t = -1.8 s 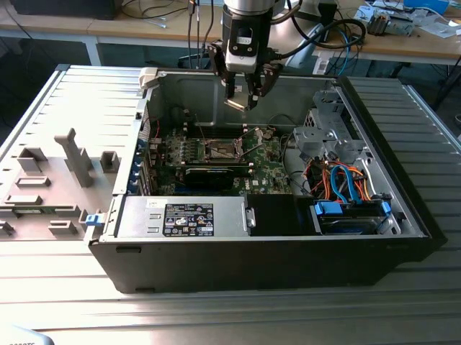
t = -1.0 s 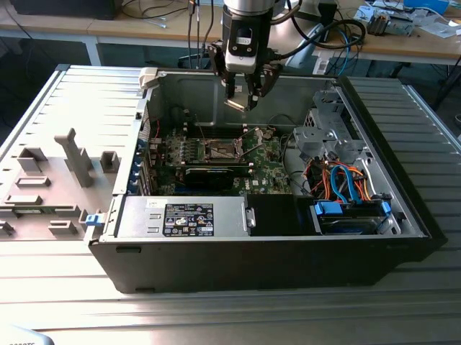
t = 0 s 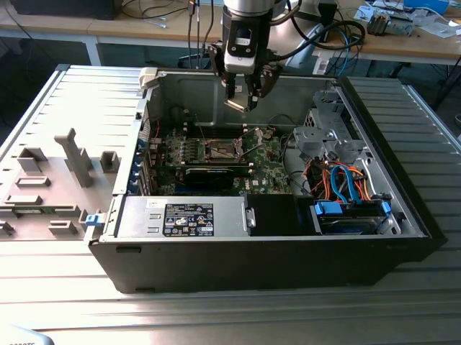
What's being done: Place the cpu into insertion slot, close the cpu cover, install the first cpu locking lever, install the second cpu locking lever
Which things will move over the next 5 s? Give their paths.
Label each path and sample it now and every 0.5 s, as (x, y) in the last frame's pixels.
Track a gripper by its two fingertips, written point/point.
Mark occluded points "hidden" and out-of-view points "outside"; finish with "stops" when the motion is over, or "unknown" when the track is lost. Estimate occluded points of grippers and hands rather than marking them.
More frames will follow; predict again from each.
gripper: (250, 109)/(232, 99) (250, 110)/(232, 101) (251, 113)/(232, 105) (251, 113)/(232, 105) (251, 114)/(232, 105) (250, 116)/(232, 108) stops

